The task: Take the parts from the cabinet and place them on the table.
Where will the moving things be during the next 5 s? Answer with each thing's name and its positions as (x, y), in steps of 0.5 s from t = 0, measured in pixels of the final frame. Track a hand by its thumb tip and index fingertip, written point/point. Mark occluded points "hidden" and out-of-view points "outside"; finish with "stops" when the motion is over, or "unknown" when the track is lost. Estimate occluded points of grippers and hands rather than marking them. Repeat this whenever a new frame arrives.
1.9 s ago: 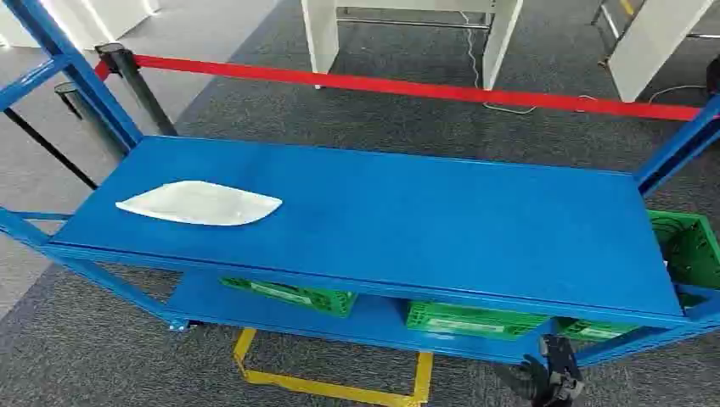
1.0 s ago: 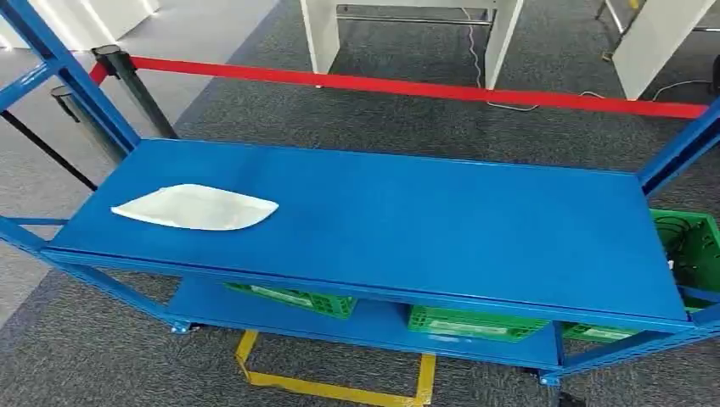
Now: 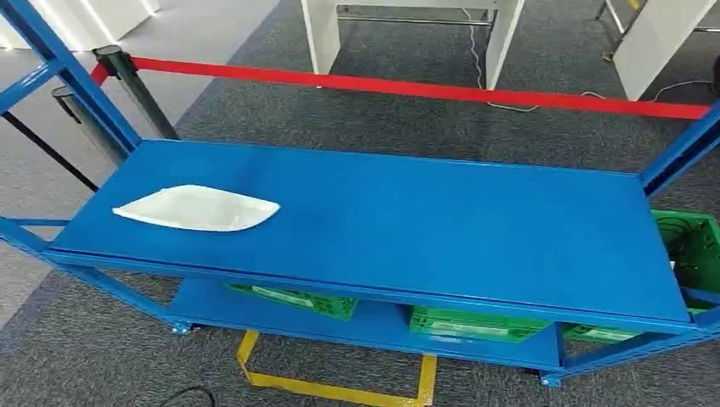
white side mirror cover: (196, 208) (218, 205) (221, 203) (219, 202) (215, 202) (222, 201) (220, 201) (212, 201) (210, 200) (226, 197) (215, 198)
left robot hand: outside outside outside outside outside (179, 206)/(37, 164) (265, 199)/(191, 132) (304, 201)/(285, 134) (302, 204)/(296, 143) (297, 206)/(297, 152) (271, 222)/(284, 165)

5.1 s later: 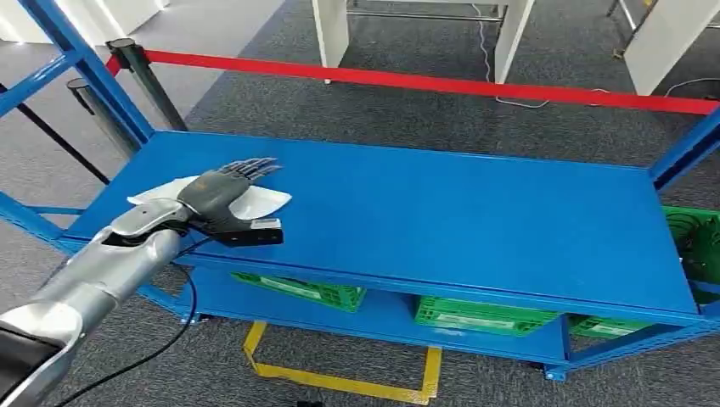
white side mirror cover: (210, 198) (233, 196) (218, 197) (220, 197) (218, 197) (221, 194) (217, 193) (230, 158) (224, 155) (281, 166) (342, 180)
left robot hand: (264, 226)/(281, 168) (240, 228)/(268, 173) (223, 231)/(249, 180) (211, 229)/(239, 180) (212, 224)/(237, 181) (218, 214)/(235, 191) (218, 211)/(229, 197) (223, 189)/(213, 175) (225, 199)/(195, 190) (274, 219)/(242, 206) (319, 236)/(286, 220)

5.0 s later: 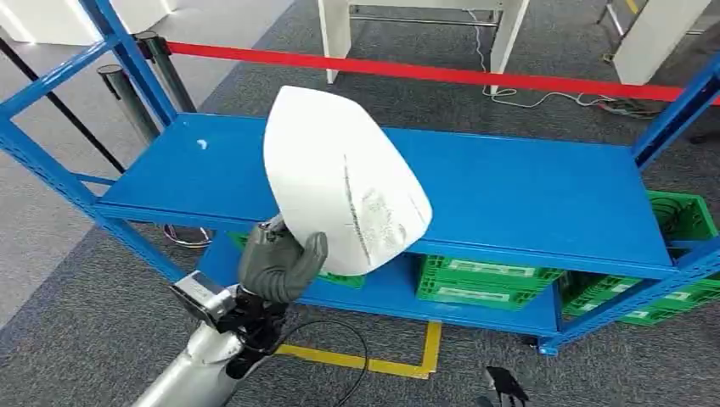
white side mirror cover: (342, 180) (309, 181) (309, 191) (305, 194) (291, 183) (277, 184) (274, 187) (266, 195) (254, 202) (249, 205) (249, 205)
left robot hand: (319, 236)/(286, 220) (290, 232)/(259, 216) (288, 238)/(258, 224) (286, 240)/(255, 225) (274, 233)/(244, 218) (260, 232)/(229, 217) (258, 234)/(227, 221) (250, 241)/(220, 229) (241, 247)/(210, 234) (236, 248)/(205, 236) (236, 248)/(204, 236)
right robot hand: (481, 399)/(488, 374) (480, 374)/(488, 350) (484, 379)/(492, 354) (484, 379)/(495, 355) (505, 388)/(518, 364) (503, 372)/(514, 351) (505, 371)/(515, 350) (490, 367)/(494, 346) (483, 362)/(485, 341) stops

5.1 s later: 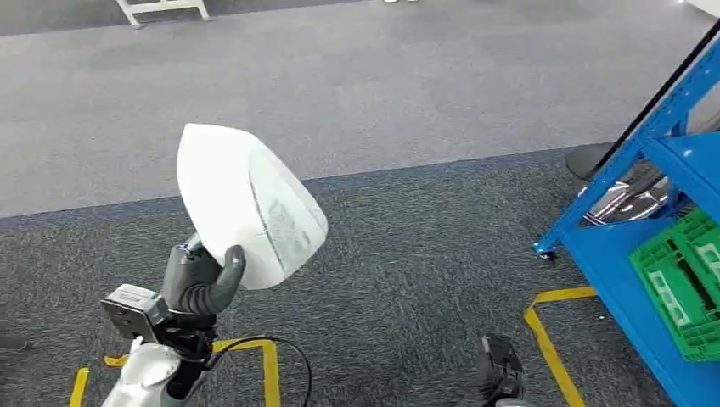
white side mirror cover: (249, 205) (246, 200) (246, 202) (247, 203) (247, 205) (244, 203) (238, 199) (236, 197) (234, 195) (229, 193) (220, 194)
left robot hand: (236, 248)/(204, 236) (234, 245)/(201, 232) (235, 248)/(201, 235) (236, 249)/(202, 237) (238, 250)/(203, 238) (235, 247)/(200, 236) (229, 243)/(195, 231) (228, 242)/(193, 229) (226, 240)/(191, 227) (223, 238)/(188, 226) (216, 238)/(181, 226)

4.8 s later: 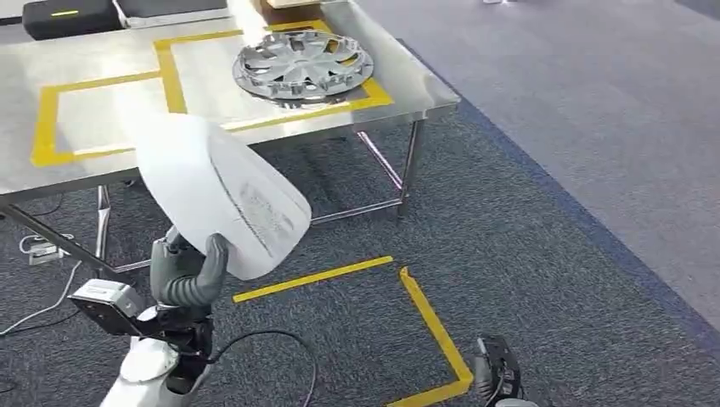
white side mirror cover: (222, 195) (217, 194) (215, 191) (215, 192) (209, 191) (206, 191) (206, 192) (208, 192) (225, 184) (272, 160) (275, 154)
left robot hand: (217, 238)/(182, 226) (215, 238)/(180, 226) (212, 235)/(177, 224) (211, 237)/(176, 225) (208, 236)/(173, 224) (205, 236)/(170, 225) (205, 237)/(170, 226) (206, 236)/(171, 226) (219, 229)/(185, 216) (254, 212)/(226, 191) (254, 210)/(227, 186)
right robot hand: (478, 360)/(480, 341) (482, 359)/(484, 339) (481, 355)/(482, 335) (483, 354)/(482, 335) (480, 354)/(479, 334) (479, 353)/(477, 334) (482, 354)/(478, 333) (482, 352)/(477, 331) (476, 349)/(472, 328) (472, 345)/(467, 324) (466, 342)/(459, 322)

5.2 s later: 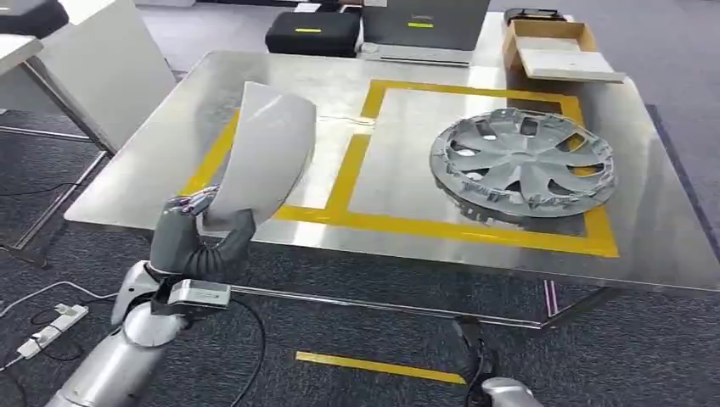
white side mirror cover: (266, 156) (255, 159) (254, 159) (247, 153) (246, 153) (246, 151) (254, 151) (288, 165) (278, 166) (243, 161) (223, 164)
left robot hand: (245, 214)/(217, 190) (237, 218)/(207, 195) (237, 218)/(206, 195) (232, 214)/(199, 192) (233, 212)/(199, 192) (232, 211)/(198, 190) (238, 211)/(207, 190) (264, 211)/(257, 195) (261, 197)/(267, 182) (240, 178)/(250, 163) (225, 180)/(235, 164)
right robot hand: (462, 342)/(456, 322) (460, 343)/(453, 323) (464, 346)/(458, 325) (469, 346)/(463, 326) (471, 350)/(467, 329) (472, 349)/(468, 328) (471, 349)/(467, 328) (469, 348)/(464, 328) (459, 345)/(457, 324) (447, 343)/(446, 320) (442, 344)/(441, 320)

